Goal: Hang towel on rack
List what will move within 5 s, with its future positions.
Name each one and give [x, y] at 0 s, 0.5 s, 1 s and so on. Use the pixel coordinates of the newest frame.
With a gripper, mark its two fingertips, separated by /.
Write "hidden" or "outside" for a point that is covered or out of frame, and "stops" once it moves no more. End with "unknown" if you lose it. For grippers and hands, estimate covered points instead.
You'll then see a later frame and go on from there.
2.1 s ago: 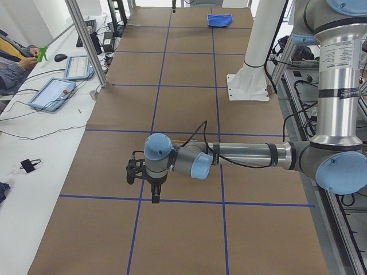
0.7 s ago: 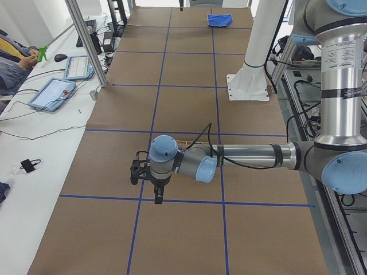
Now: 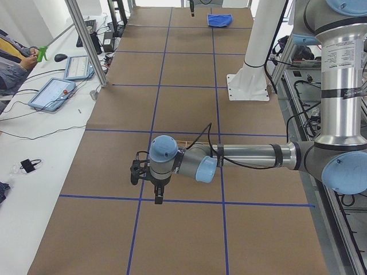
blue and grey towel: [220, 20] [220, 20] [220, 20] [220, 20] [220, 20] [220, 20] [220, 20] [220, 20] [216, 21] [211, 23] [204, 24]
robot's left gripper: [158, 200]/[159, 180] [157, 199]/[159, 178] [156, 196]/[158, 176] [154, 192]/[156, 172] [150, 189]/[153, 170] [149, 188]/[153, 169] [149, 188]/[153, 168] [149, 187]/[153, 168] [149, 188]/[153, 168] [149, 188]/[153, 168] [148, 184]/[152, 165]
robot's right gripper: [194, 16]/[193, 13] [199, 20]/[200, 15] [204, 22]/[204, 17] [208, 26]/[208, 20] [210, 26]/[210, 21] [211, 27]/[210, 22] [211, 26]/[211, 23] [212, 26]/[212, 24] [212, 25]/[212, 25] [209, 22]/[209, 22] [200, 14]/[200, 14]

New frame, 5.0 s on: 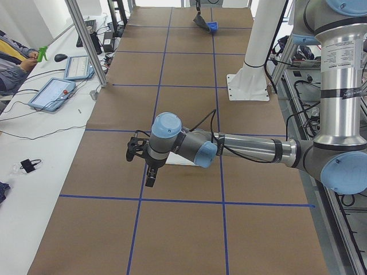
blue and grey towel: [205, 24] [188, 29] [172, 35] [168, 43] hidden hidden hidden hidden hidden hidden [156, 62]
robot's left gripper: [148, 185]/[152, 166] [145, 168]/[152, 150] [141, 138]/[146, 120] [143, 103]/[142, 86] [158, 74]/[150, 60] [164, 64]/[154, 52] [162, 62]/[150, 52] [162, 61]/[150, 51] [164, 60]/[152, 50] [166, 58]/[155, 51] [162, 56]/[160, 54]
robot's right gripper: [201, 15]/[201, 15] [184, 12]/[184, 12] [175, 18]/[175, 18] [167, 25]/[167, 25] [155, 33]/[155, 33] [153, 38]/[153, 38] [155, 39]/[155, 39] stops

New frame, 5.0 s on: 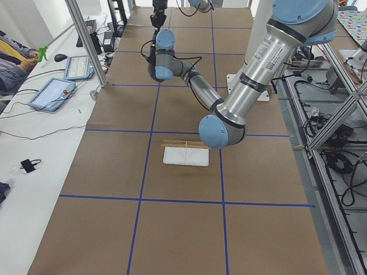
blue and grey towel: [156, 62] [157, 64] [161, 74] [166, 89] [172, 103] [181, 117] [179, 128] [178, 138] [180, 140] [181, 142] [182, 144]
robot's left gripper: [162, 56]/[160, 54] [161, 55]/[161, 55] [161, 56]/[161, 56] [166, 69]/[166, 69] [177, 90]/[177, 90] [186, 104]/[186, 104] [179, 117]/[179, 117] [176, 136]/[176, 136] [177, 147]/[177, 147] [178, 156]/[178, 156] [178, 164]/[179, 157]
robot's right gripper: [157, 38]/[157, 38] [157, 37]/[157, 37] [162, 31]/[167, 30] [169, 21]/[175, 19] [169, 20]/[173, 17] stops

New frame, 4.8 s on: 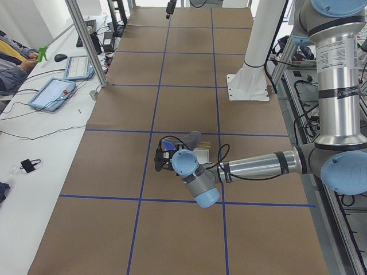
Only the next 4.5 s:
robot's left gripper: [178, 160]/[178, 158] [176, 168]/[177, 154] [157, 179]/[158, 161] [143, 195]/[148, 176] [144, 195]/[150, 177] [146, 190]/[153, 171] [150, 187]/[156, 168] [152, 186]/[158, 167] [152, 183]/[158, 165] [151, 179]/[157, 161]
robot's right gripper: [168, 20]/[172, 16] [168, 20]/[172, 16] [168, 20]/[171, 14] [171, 17]/[172, 10] [177, 14]/[177, 7] [179, 12]/[178, 6] [182, 14]/[181, 8] stops

